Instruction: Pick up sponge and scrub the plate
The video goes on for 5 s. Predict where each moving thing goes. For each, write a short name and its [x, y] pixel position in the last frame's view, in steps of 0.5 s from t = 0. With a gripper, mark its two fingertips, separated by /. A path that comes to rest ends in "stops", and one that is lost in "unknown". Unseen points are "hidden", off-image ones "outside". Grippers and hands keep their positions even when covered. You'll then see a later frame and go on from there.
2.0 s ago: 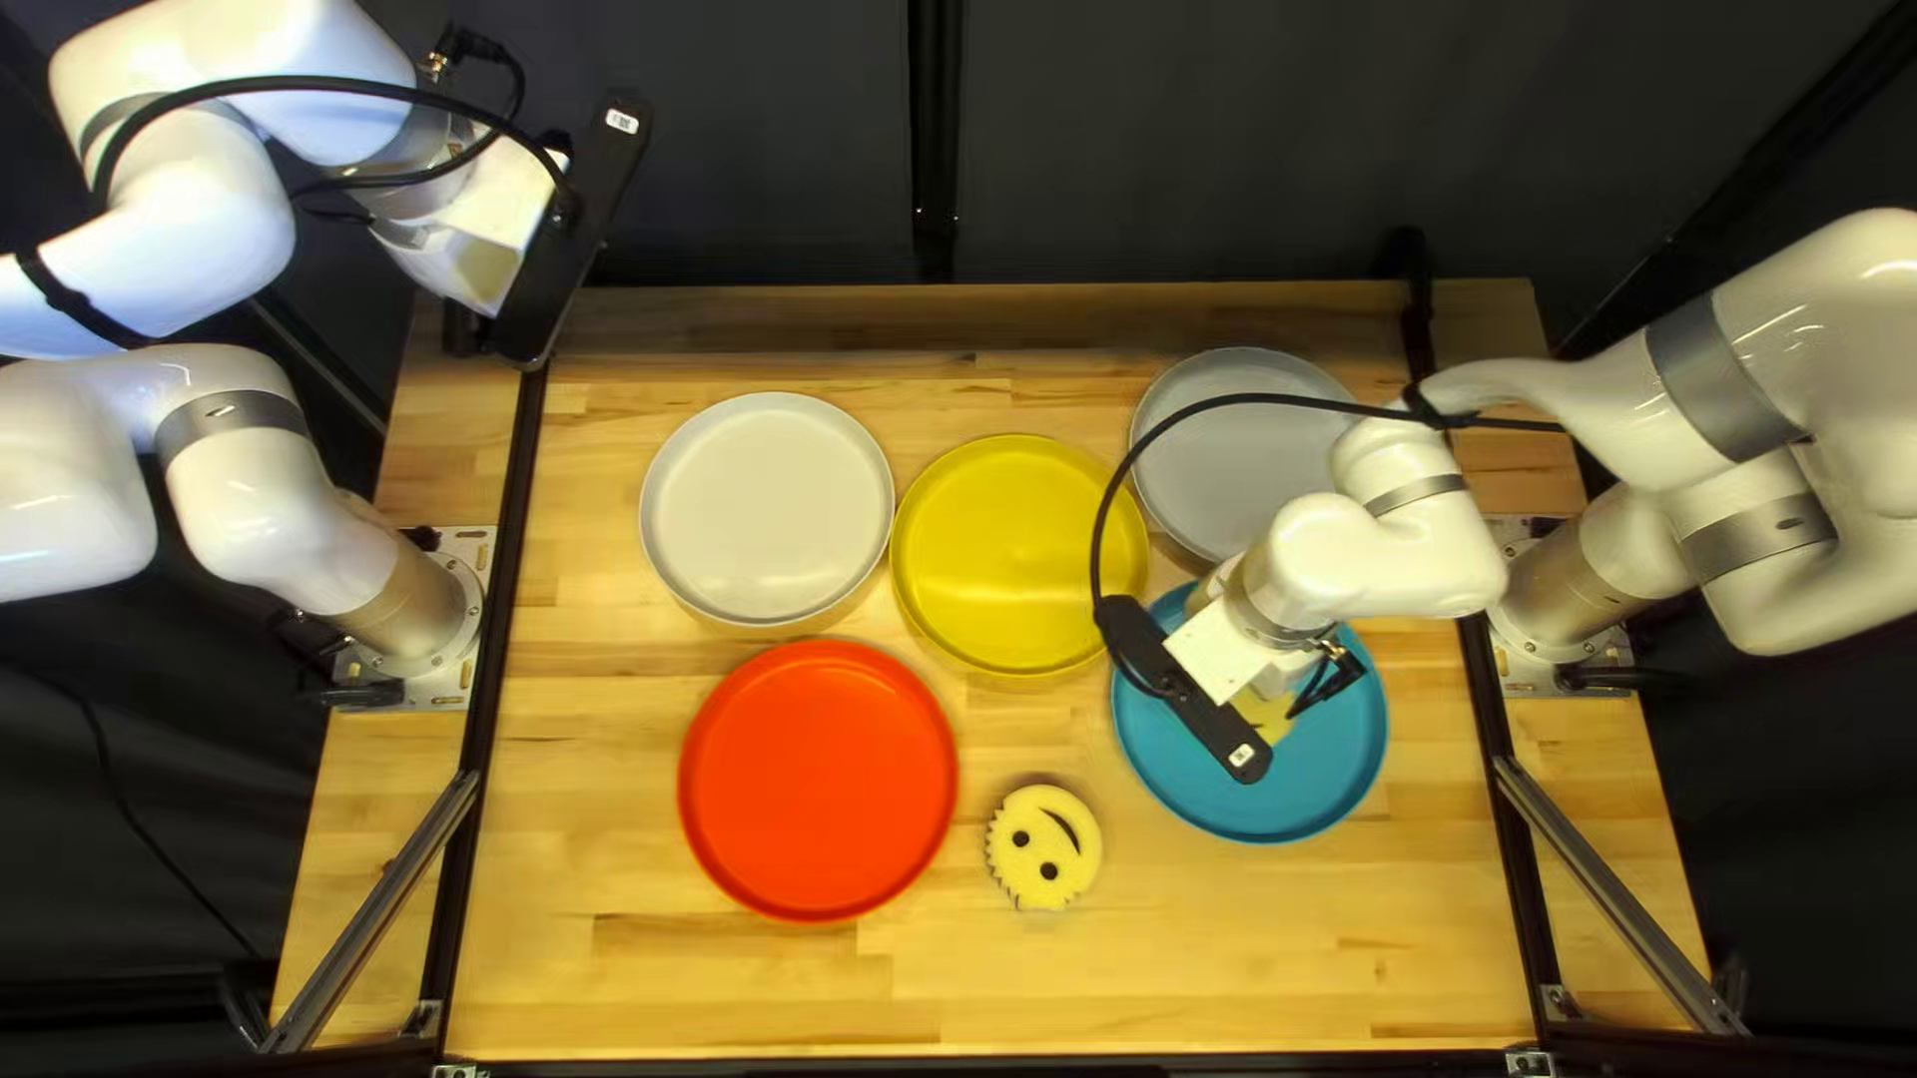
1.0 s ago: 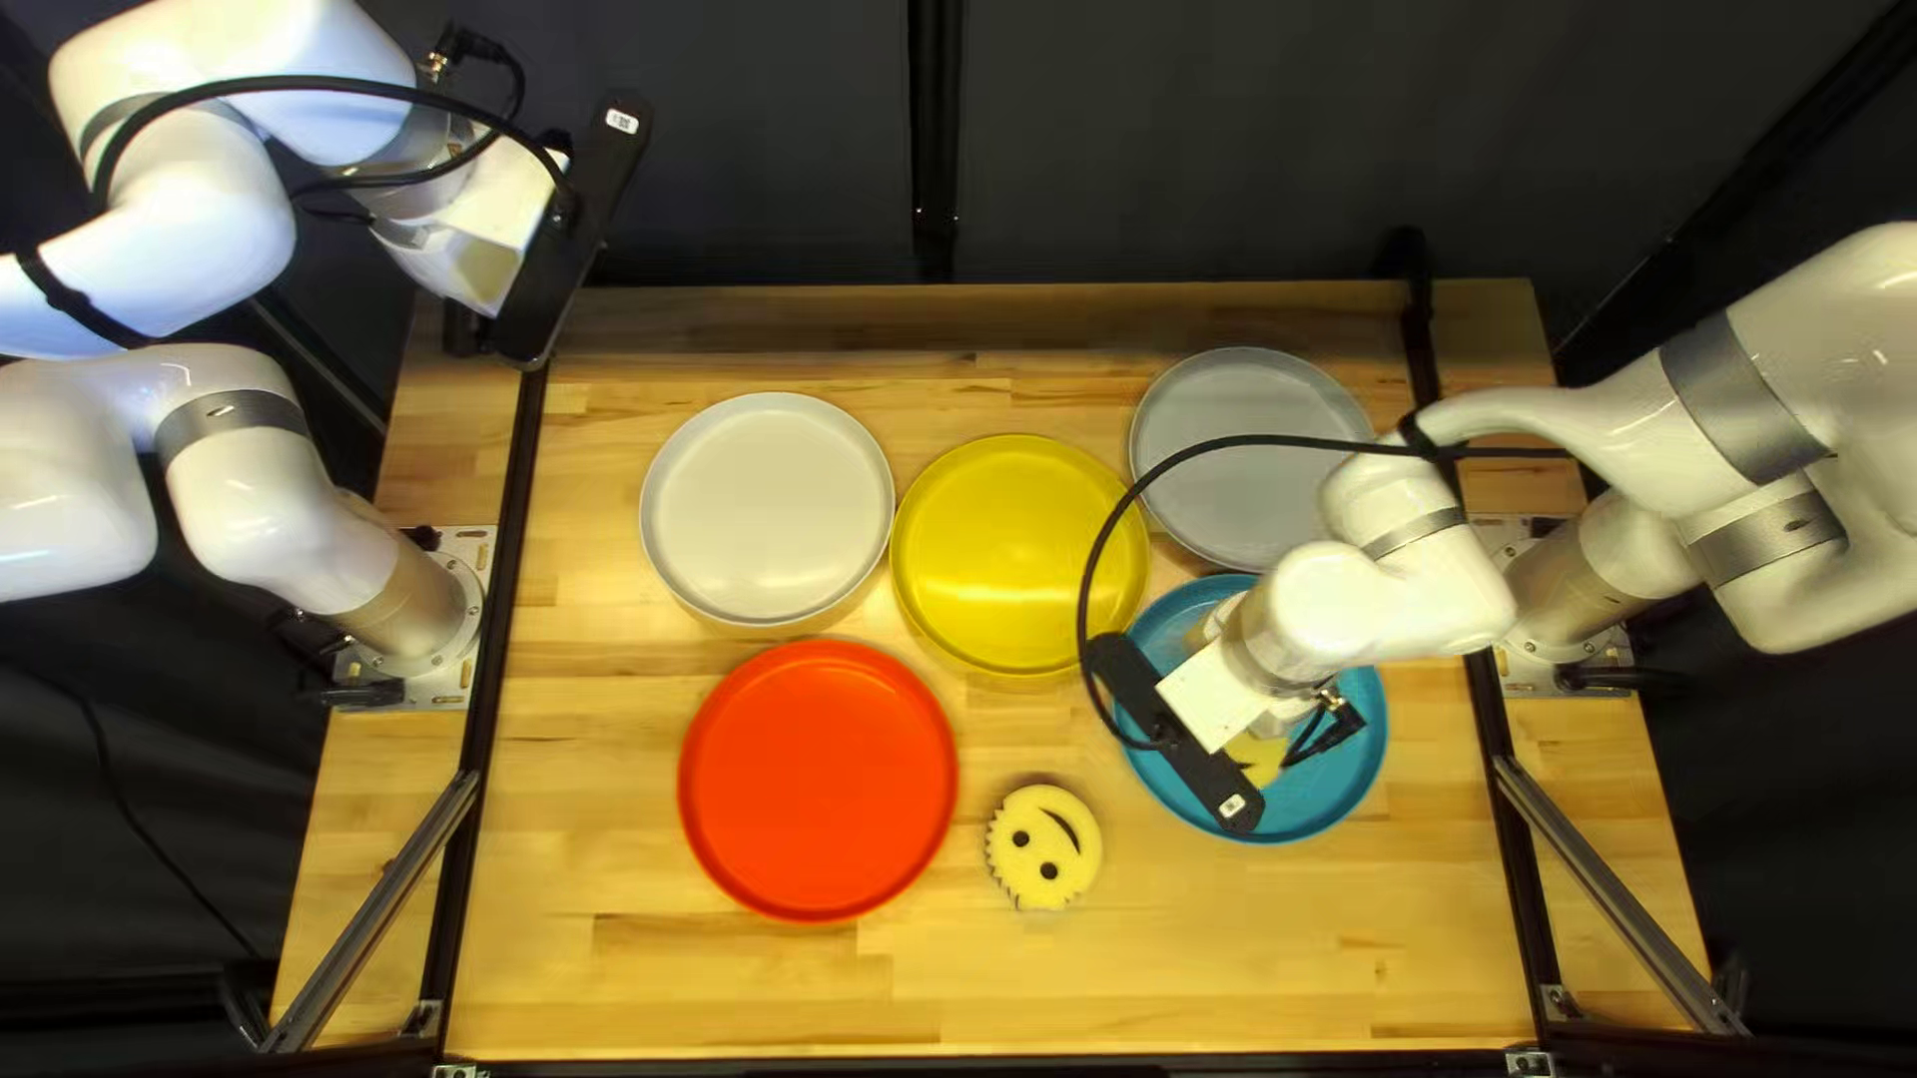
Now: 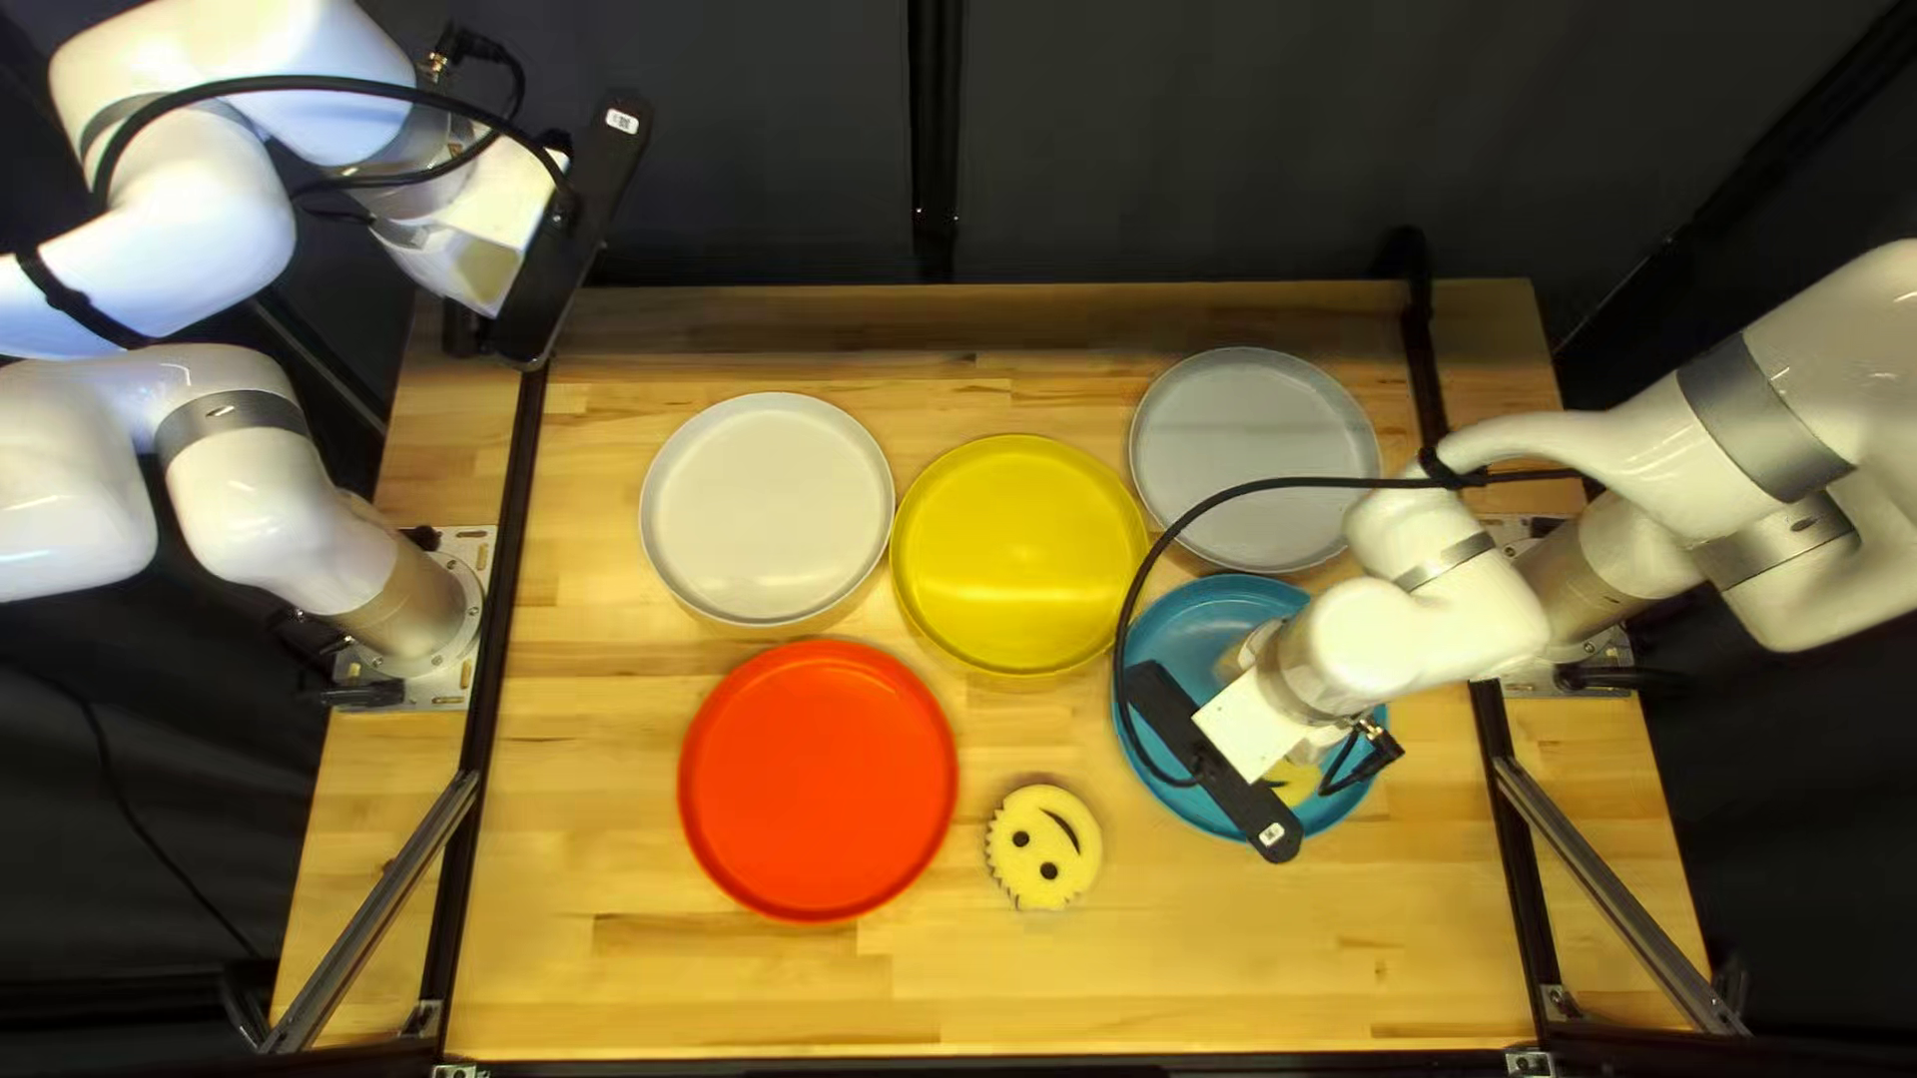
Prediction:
yellow and green smiley sponge: [1267, 764] [1304, 711] [1283, 732] [1258, 713] [1260, 683] [1265, 720] [1278, 704] [1298, 707] [1298, 735] [1288, 682] [1252, 720]
robot's right gripper: [1252, 713]/[1252, 713] [1281, 653]/[1281, 653] [1267, 683]/[1267, 683] [1243, 676]/[1243, 676] [1254, 612]/[1254, 612] [1243, 701]/[1243, 701] [1262, 637]/[1262, 637] [1279, 642]/[1279, 642] [1276, 713]/[1276, 713] [1275, 624]/[1275, 624] [1243, 673]/[1243, 673]

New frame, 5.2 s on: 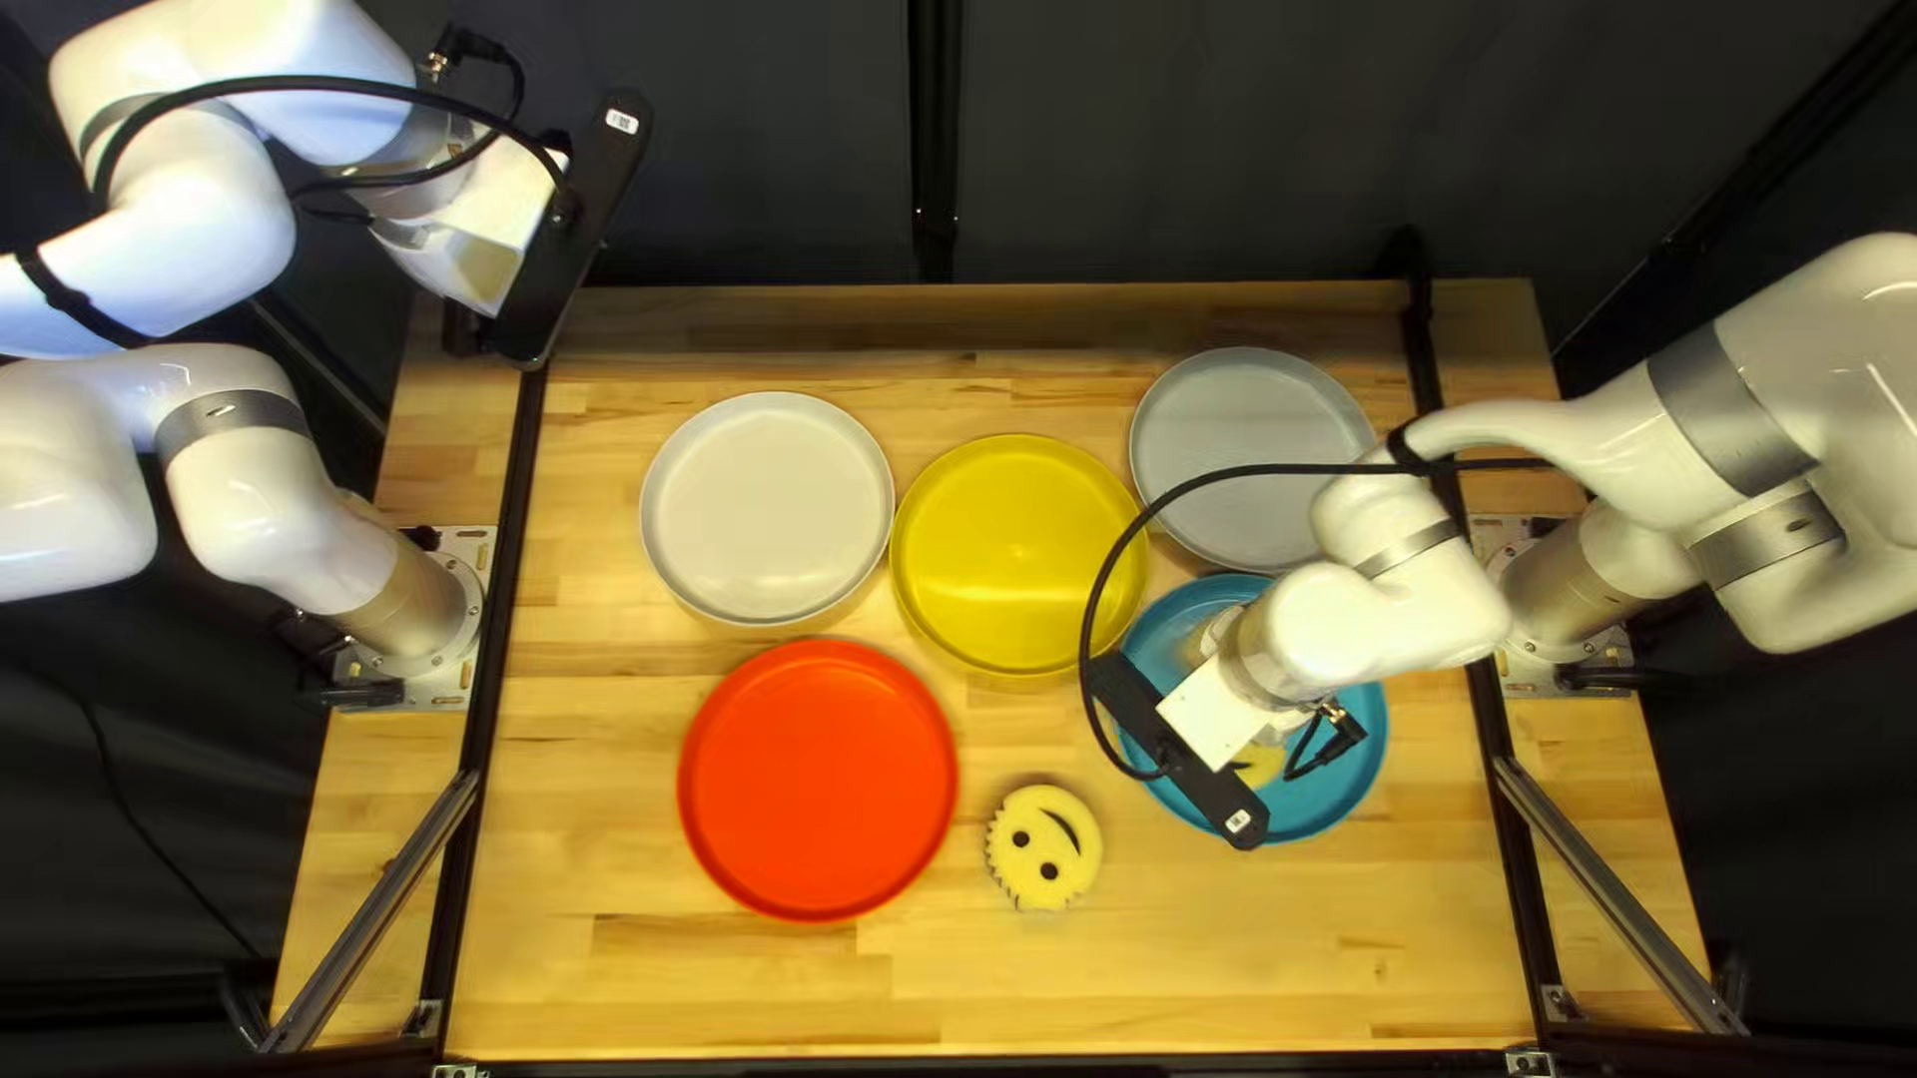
yellow and green smiley sponge: [1234, 749] [1213, 683] [1222, 685] [1216, 673] [1209, 656] [1190, 617] [1167, 581] [1117, 511] [1067, 440] [1029, 387] [1023, 380]
robot's right gripper: [1217, 695]/[1217, 695] [1199, 629]/[1199, 629] [1208, 647]/[1208, 647] [1181, 680]/[1181, 680] [1194, 605]/[1194, 605] [1171, 543]/[1171, 543] [1158, 533]/[1158, 533] [1069, 441]/[1069, 441] [1034, 370]/[1034, 370] [1039, 340]/[1039, 340] [1042, 321]/[1042, 321]

